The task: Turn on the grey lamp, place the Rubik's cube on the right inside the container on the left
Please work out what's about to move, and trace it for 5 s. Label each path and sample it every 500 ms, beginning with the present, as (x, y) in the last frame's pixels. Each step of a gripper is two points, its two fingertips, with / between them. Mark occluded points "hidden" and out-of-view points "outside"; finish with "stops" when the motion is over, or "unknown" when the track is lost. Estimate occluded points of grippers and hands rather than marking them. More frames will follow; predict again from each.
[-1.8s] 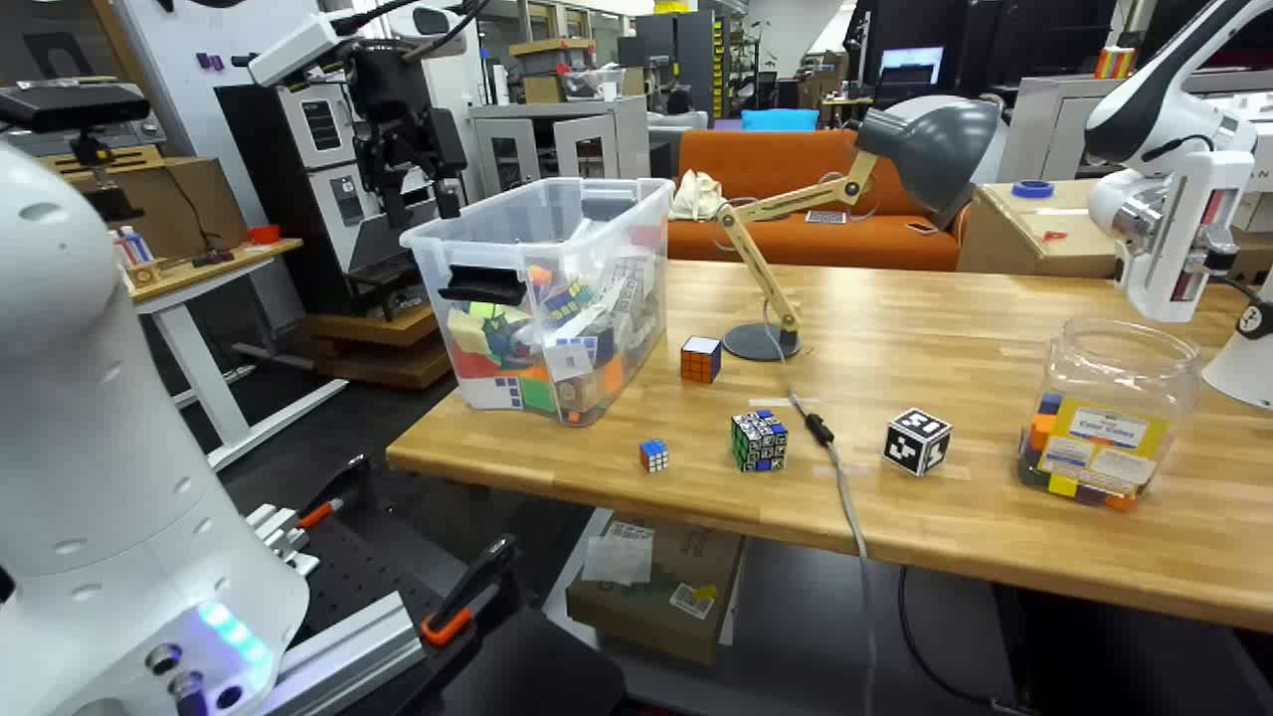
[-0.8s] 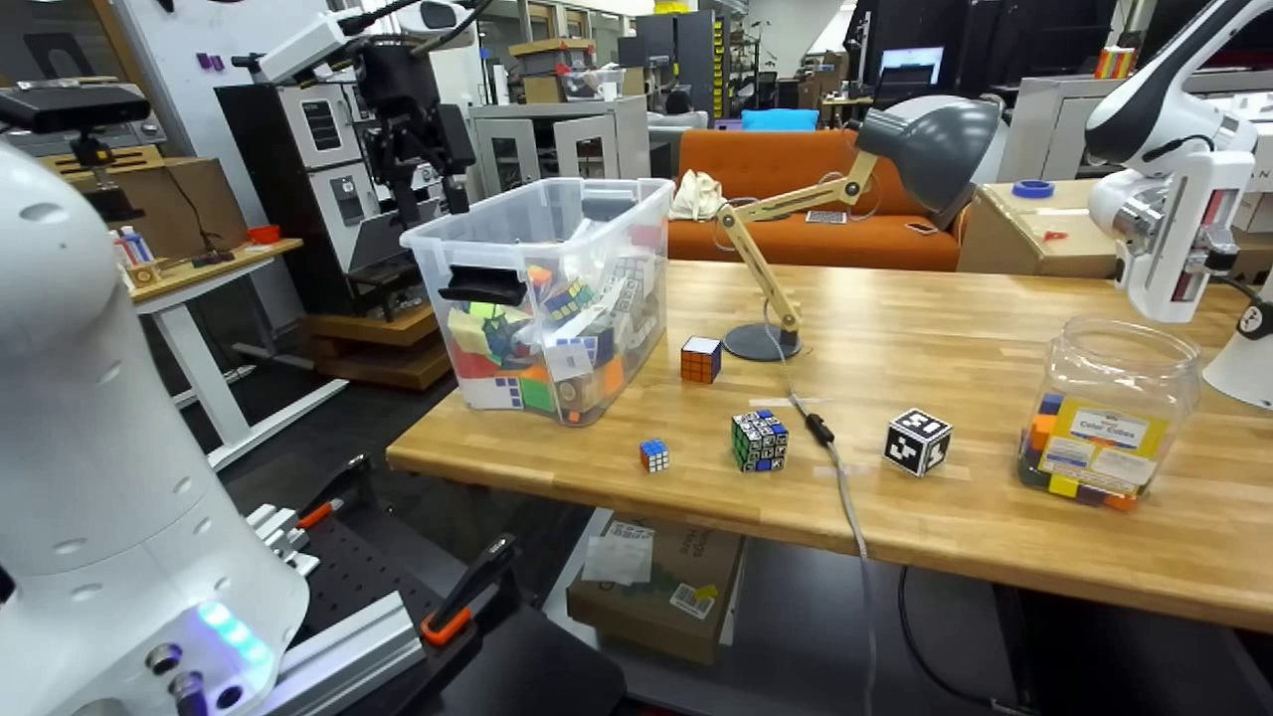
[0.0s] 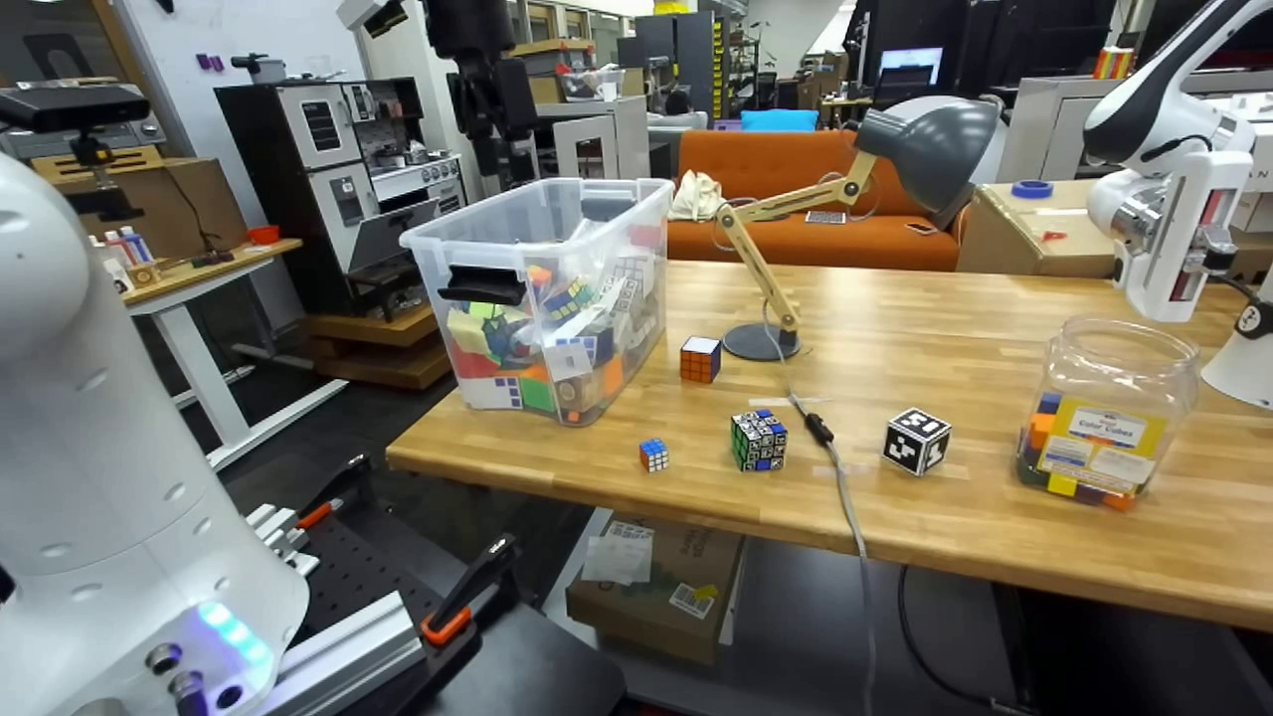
gripper: (526, 177)/(493, 173) (556, 162)/(526, 156) (637, 149)/(622, 137) (638, 147)/(623, 135) (644, 151)/(630, 137) (685, 170)/(677, 147) (726, 182)/(716, 161) (728, 182)/(718, 161) (730, 196)/(722, 174) (766, 252)/(756, 228) (781, 257)/(770, 234)

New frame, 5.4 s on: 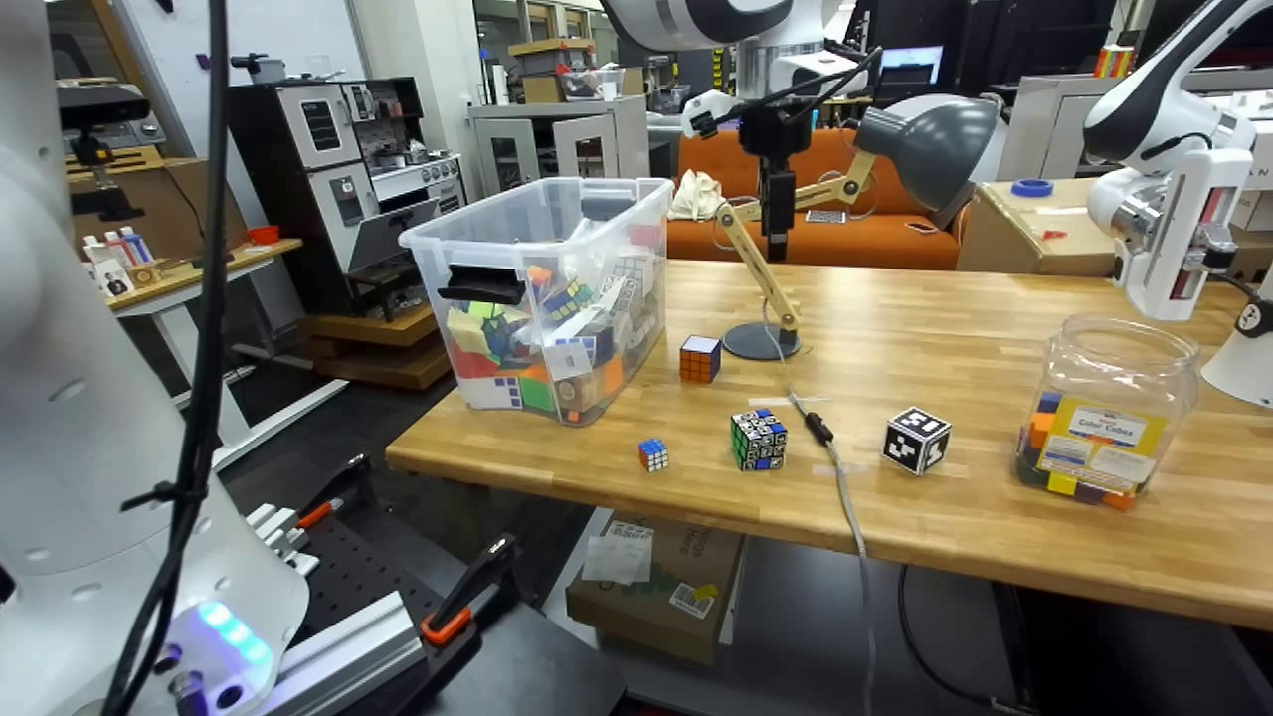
gripper: (779, 260)/(770, 236) (785, 292)/(779, 266) (802, 321)/(801, 294) (802, 318)/(800, 292) (803, 319)/(803, 292) (828, 329)/(843, 299) (828, 359)/(852, 331) (830, 369)/(844, 343) (839, 370)/(843, 358) (840, 371)/(840, 370) (840, 370)/(840, 370)

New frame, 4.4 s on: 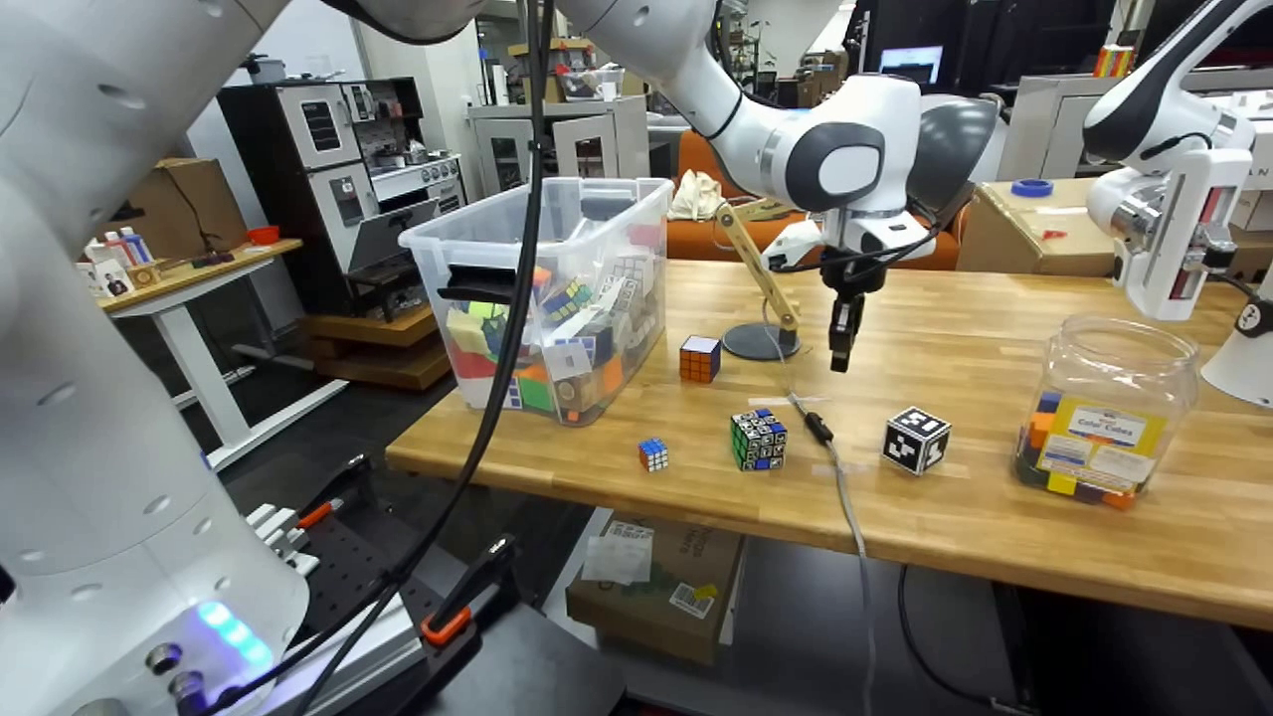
gripper: (840, 371)/(840, 370) (840, 370)/(840, 369) (832, 393)/(832, 392) (827, 412)/(827, 412) (825, 419)/(825, 419) (823, 420)/(824, 419) (818, 422)/(818, 421) (816, 414)/(816, 414) (832, 392)/(832, 391) (820, 367)/(821, 367) (787, 335)/(787, 335)

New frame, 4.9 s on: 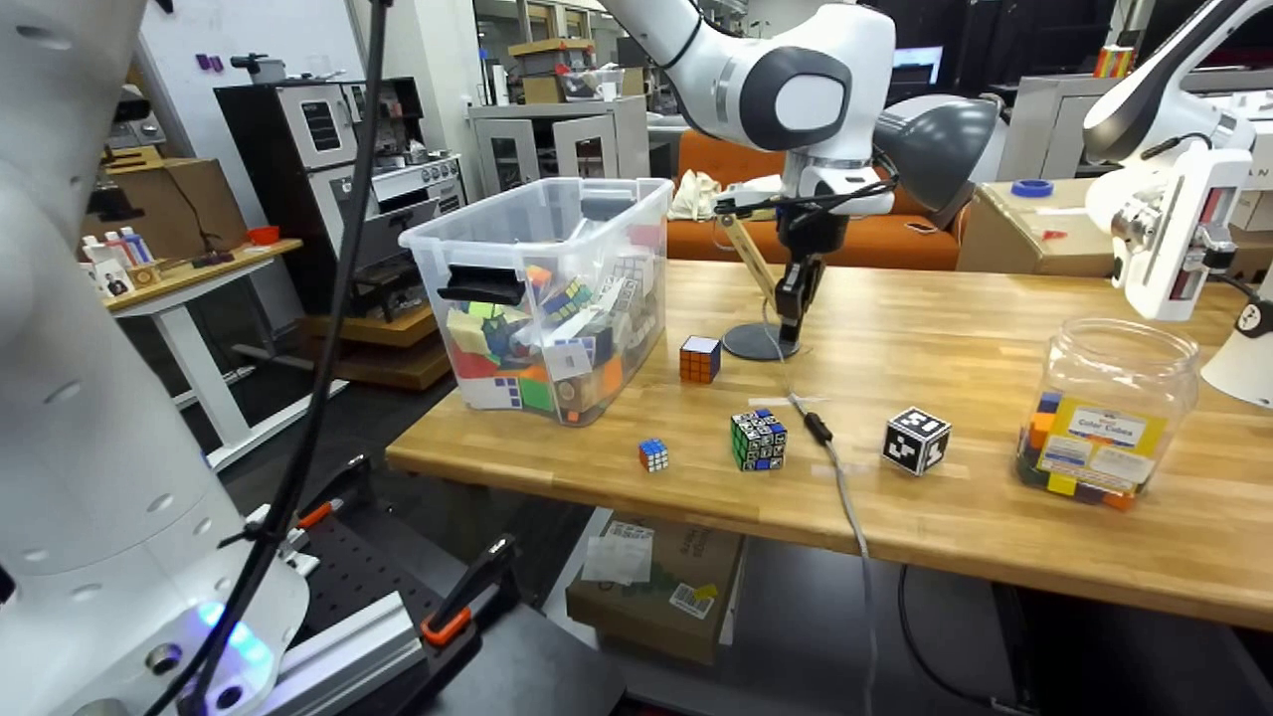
patterned Rubik's cube: (758, 440) (758, 440) (758, 440) (758, 440) (758, 440) (758, 440) (760, 439) (765, 437) (779, 436) (812, 428) (855, 406)
gripper: (790, 340)/(790, 339) (762, 355)/(766, 353) (746, 385)/(768, 371) (740, 409)/(780, 394) (743, 402)/(789, 395) (739, 405)/(788, 401) (738, 434)/(787, 430) (737, 441)/(781, 438) (762, 436)/(795, 431) (793, 428)/(827, 420) (838, 409)/(874, 396)

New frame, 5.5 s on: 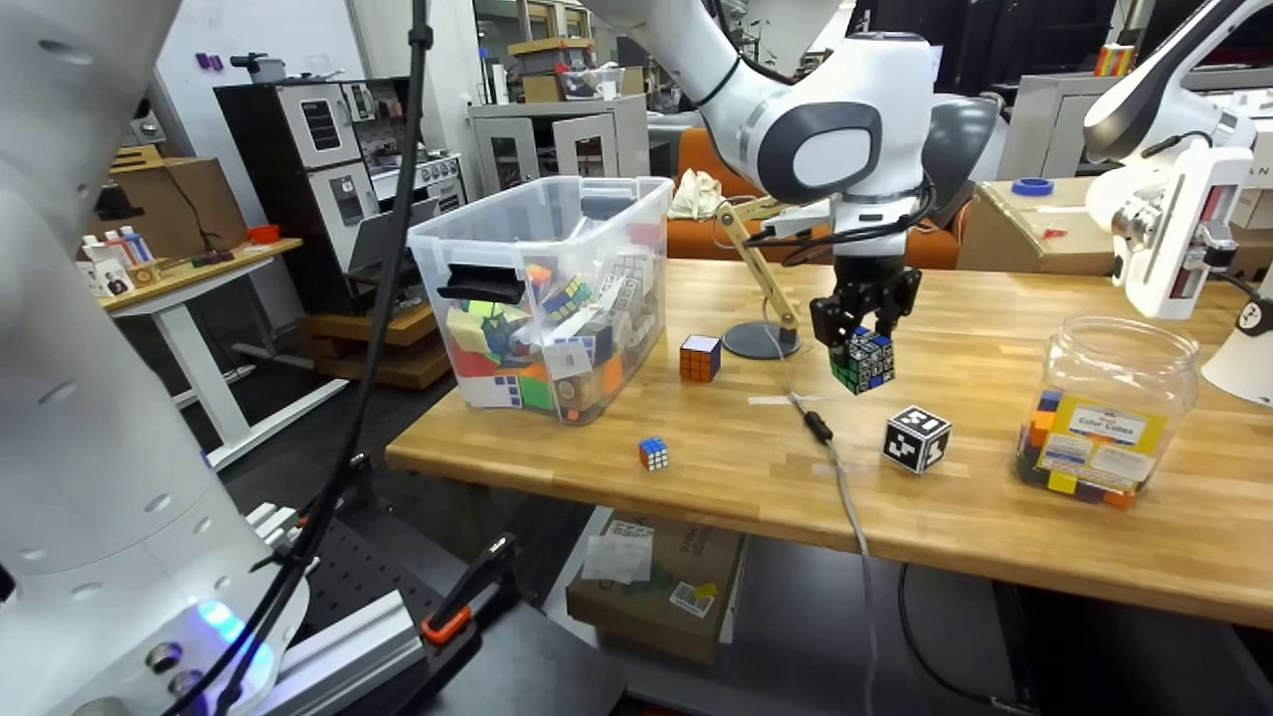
patterned Rubik's cube: (861, 360) (807, 312) (762, 250) (724, 213) (707, 208) (667, 190) (634, 198) (614, 246) (594, 294) (589, 306) (589, 306)
gripper: (844, 367)/(880, 350) (793, 318)/(825, 300) (750, 251)/(775, 230) (709, 216)/(727, 194) (711, 220)/(729, 198) (673, 194)/(681, 172) (632, 156)/(627, 135) (595, 200)/(587, 181) (591, 227)/(581, 204) (633, 202)/(623, 170) (684, 212)/(683, 165)

